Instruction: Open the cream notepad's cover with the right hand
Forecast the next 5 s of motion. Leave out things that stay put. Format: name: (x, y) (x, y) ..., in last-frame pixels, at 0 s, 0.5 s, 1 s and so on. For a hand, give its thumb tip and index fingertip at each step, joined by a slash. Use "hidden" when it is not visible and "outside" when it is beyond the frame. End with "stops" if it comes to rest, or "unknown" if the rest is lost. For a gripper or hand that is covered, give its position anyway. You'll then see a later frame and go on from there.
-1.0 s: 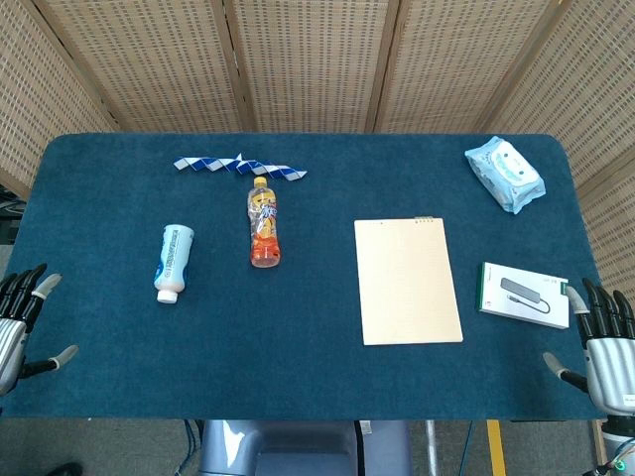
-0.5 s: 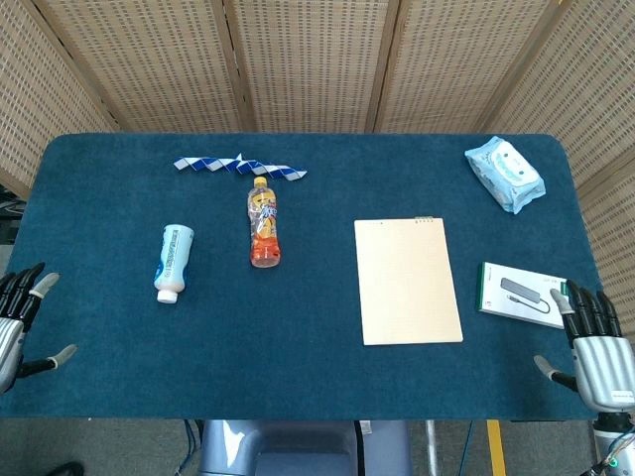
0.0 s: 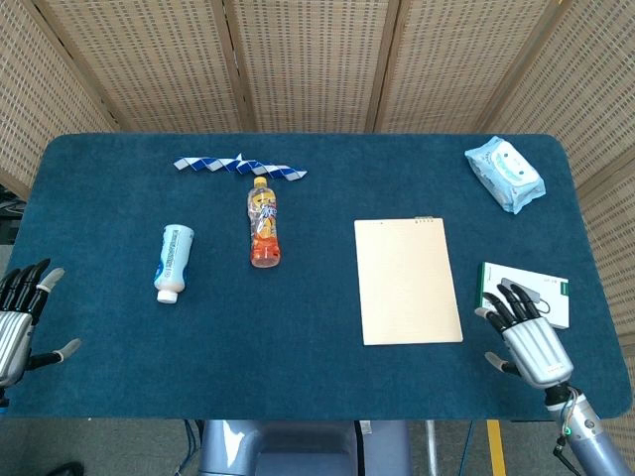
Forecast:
cream notepad: (408, 282) (408, 282) (408, 282) (405, 279) (405, 276) (397, 263) (390, 251) (389, 249) (390, 251) (395, 275) (395, 304)
right robot hand: (486, 354)/(476, 311) (454, 343)/(440, 311) (443, 346)/(432, 316) (438, 340)/(426, 315) (438, 337)/(425, 311) (430, 320)/(418, 294) (424, 297)/(409, 264) (424, 288)/(407, 251) (425, 289)/(413, 262) (433, 319)/(419, 296) (434, 351)/(420, 331)

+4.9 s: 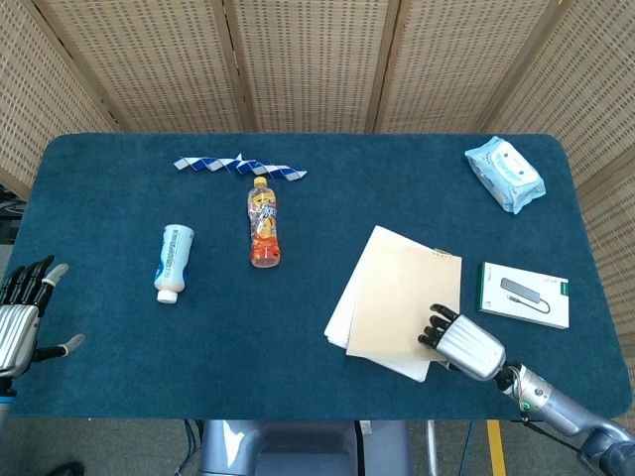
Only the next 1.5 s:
cream notepad: (396, 302) (392, 312) (417, 280) (433, 261)
left robot hand: (84, 336)/(67, 265) (84, 335)/(67, 264) (82, 328)/(65, 258) (93, 322)/(80, 253)
right robot hand: (435, 359)/(419, 338) (432, 318)/(428, 300) (481, 236)/(490, 196) (513, 212)/(534, 169)

